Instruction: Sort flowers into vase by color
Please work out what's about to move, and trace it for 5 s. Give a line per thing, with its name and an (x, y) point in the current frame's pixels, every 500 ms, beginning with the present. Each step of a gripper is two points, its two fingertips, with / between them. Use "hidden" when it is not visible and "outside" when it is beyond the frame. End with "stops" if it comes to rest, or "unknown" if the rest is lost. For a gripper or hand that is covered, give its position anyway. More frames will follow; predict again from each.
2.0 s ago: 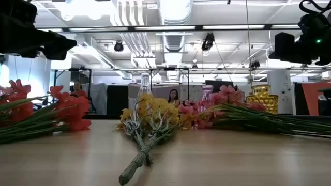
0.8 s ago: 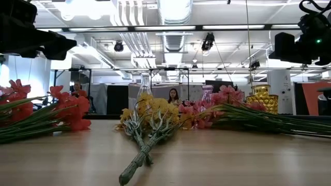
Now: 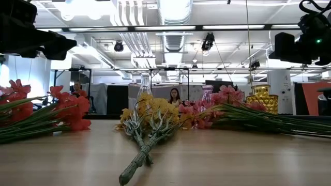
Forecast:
robot's left gripper: (72, 43)/(54, 38) (72, 43)/(54, 38) (72, 43)/(54, 38) (72, 43)/(54, 38) (72, 43)/(54, 38) (73, 12)/outside (73, 2)/outside (83, 0)/outside (103, 11)/outside (103, 15)/(99, 3) (103, 18)/(101, 7)
robot's right gripper: (269, 59)/(280, 60) (268, 58)/(279, 61) (255, 45)/(260, 55) (246, 34)/(249, 46) (228, 18)/(234, 29) (265, 32)/(274, 36) (296, 59)/(300, 58) (283, 67)/(288, 64) (239, 58)/(249, 68) (252, 111)/(263, 112) (246, 123)/(256, 122)

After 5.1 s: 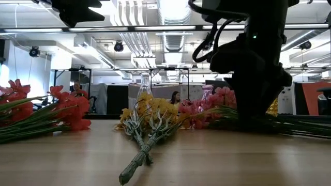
pink flower bunch: (249, 114) (246, 107) (243, 75) (238, 41) (227, 24) (213, 17) (202, 12) (220, 10) (245, 9) (269, 8) hidden
pink flower bunch: (236, 117) (231, 110) (228, 65) (224, 35) (213, 25) (198, 20) (186, 15) (173, 16) (159, 18) (145, 20) (127, 23)
pink flower bunch: (246, 118) (244, 118) (235, 116) (232, 117) stops
robot's left gripper: (103, 18)/(101, 7) (103, 18)/(101, 8) (104, 18)/(101, 8) (105, 16)/(101, 4) outside outside outside outside outside (147, 20)/(147, 20) (100, 27)/(100, 27)
robot's right gripper: (244, 125)/(253, 125) (243, 105)/(244, 105) (242, 44)/(242, 45) (233, 17)/(233, 17) outside outside outside outside outside outside outside

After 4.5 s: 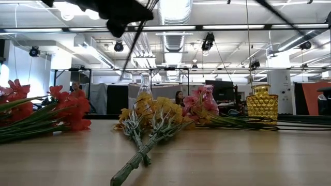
pink flower bunch: (269, 8) hidden hidden hidden (318, 3) (272, 9) (229, 14) (212, 18) (226, 18) (234, 19) (242, 21)
pink flower bunch: (145, 20) (127, 23) (110, 26) (99, 43) (90, 87) hidden hidden hidden hidden hidden hidden
robot's left gripper: (147, 20)/(147, 20) (100, 27)/(100, 27) (76, 46)/(76, 46) (76, 56)/(76, 56) (77, 56)/(78, 57) (85, 51)/(87, 53) (98, 24)/(93, 19) (111, 9)/(107, 5) (114, 6)/(113, 3) (106, 21)/(105, 18) (107, 17)/(108, 15)
robot's right gripper: outside outside outside outside outside outside outside outside outside (232, 2)/(233, 2) outside

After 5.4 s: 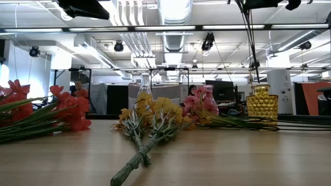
pink flower bunch: (248, 22) (248, 25) (248, 29) (246, 32) (244, 35) (238, 48) (237, 52) stops
robot's left gripper: (108, 17)/(108, 14) (108, 16)/(108, 14) (108, 16)/(108, 14) (108, 17)/(108, 14) (108, 17)/(108, 14) (108, 17)/(108, 14) (108, 17)/(108, 14) (111, 26)/(111, 25) (112, 26)/(112, 25) (111, 27)/(111, 26) (107, 29)/(105, 25)
robot's right gripper: (244, 8)/(244, 8) (245, 17)/(245, 17) (244, 25)/(244, 25) (243, 27)/(243, 27) (241, 27)/(242, 28) (239, 23)/(245, 26) (233, 13)/(239, 18) (224, 9)/(228, 18) (241, 46)/(245, 51) (205, 53)/(217, 64) (172, 81)/(195, 92)

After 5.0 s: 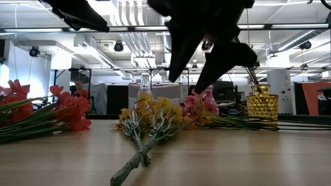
yellow flower bunch: (158, 133) (158, 133) (172, 131) (182, 93) (214, 22) (198, 6) (167, 5) (158, 5) (157, 7) (152, 10) (146, 12)
yellow flower bunch: (135, 126) (135, 126) (141, 127) stops
robot's left gripper: (107, 29)/(105, 25) (106, 29)/(104, 25) (106, 29)/(104, 25) (106, 29)/(104, 25) outside outside outside outside outside (154, 1)/(154, 0) (149, 26)/(149, 26)
robot's right gripper: (172, 81)/(195, 92) (156, 117)/(189, 124) (166, 126)/(176, 128) (174, 89)/(175, 89) (187, 7)/(188, 7) outside outside outside outside outside outside

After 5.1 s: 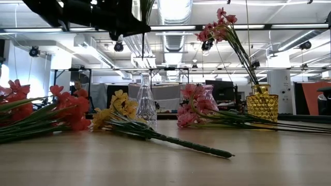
yellow flower bunch: (145, 13) (149, 19) (148, 26) (148, 28) (148, 36) (146, 49) stops
robot's left gripper: (149, 29)/(149, 29) (154, 38)/(154, 38) (151, 46)/(151, 46) (150, 47)/(152, 46) (149, 52)/(152, 49) (141, 62)/(145, 58) (117, 64)/(120, 57) (94, 52)/(96, 39) (42, 51)/(53, 33) (18, 70)/(33, 57) outside/(12, 112)
robot's right gripper: outside outside outside outside outside outside outside/(179, 2) outside/(191, 1) outside outside outside

